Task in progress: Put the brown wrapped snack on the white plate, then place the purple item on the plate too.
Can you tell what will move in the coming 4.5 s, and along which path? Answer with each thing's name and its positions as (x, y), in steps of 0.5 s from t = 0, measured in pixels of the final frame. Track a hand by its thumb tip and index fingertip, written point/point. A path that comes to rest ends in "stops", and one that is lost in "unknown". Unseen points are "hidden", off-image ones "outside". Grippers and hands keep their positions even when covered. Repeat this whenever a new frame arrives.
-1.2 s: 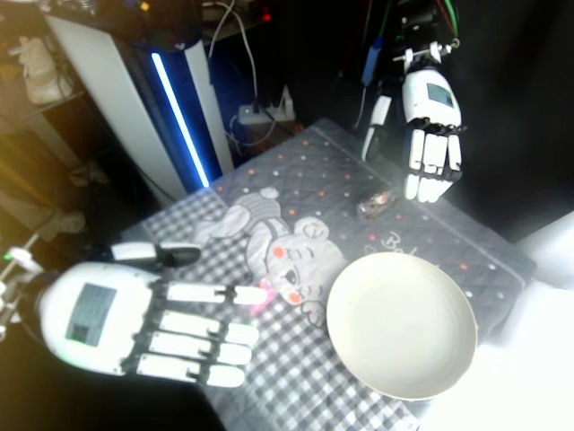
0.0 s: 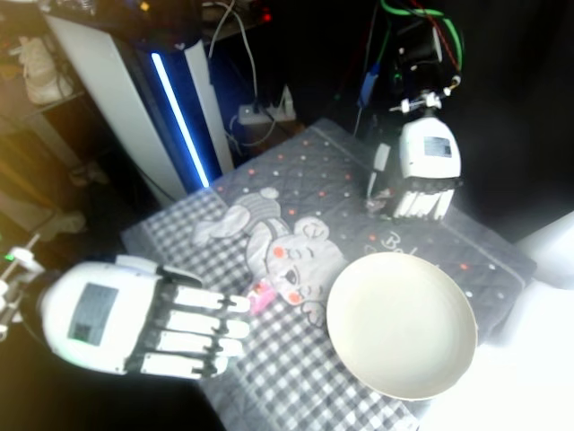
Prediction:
brown wrapped snack: (381, 202) (400, 240) (404, 295) (402, 313) stops
left robot hand: (201, 283)/(248, 305) (203, 287)/(250, 310) (212, 273)/(262, 297) (248, 244)/(303, 252) (266, 245)/(319, 244) (260, 268)/(307, 268) (257, 285)/(293, 285) (262, 283)/(282, 280) (287, 288)/(311, 285) (323, 296)/(352, 293)
right robot hand: (370, 199)/(396, 215) (382, 233)/(417, 256) (372, 235)/(420, 279) (366, 189)/(418, 237) (366, 164)/(417, 207) (363, 158)/(410, 199) (359, 154)/(405, 192) (358, 154)/(404, 193) (356, 157)/(401, 196) (353, 160)/(397, 200)

